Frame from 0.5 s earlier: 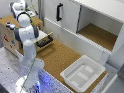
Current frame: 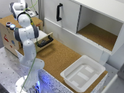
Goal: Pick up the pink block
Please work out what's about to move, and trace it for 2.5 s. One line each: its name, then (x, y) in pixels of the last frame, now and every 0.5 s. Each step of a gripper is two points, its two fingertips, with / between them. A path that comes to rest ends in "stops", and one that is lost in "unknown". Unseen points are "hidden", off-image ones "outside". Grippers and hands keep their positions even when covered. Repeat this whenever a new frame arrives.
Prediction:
gripper: (27, 20)/(20, 22) (27, 18)/(20, 20) (27, 20)/(21, 22) (27, 21)/(21, 23) (27, 22)/(22, 23) (26, 22)/(24, 22)

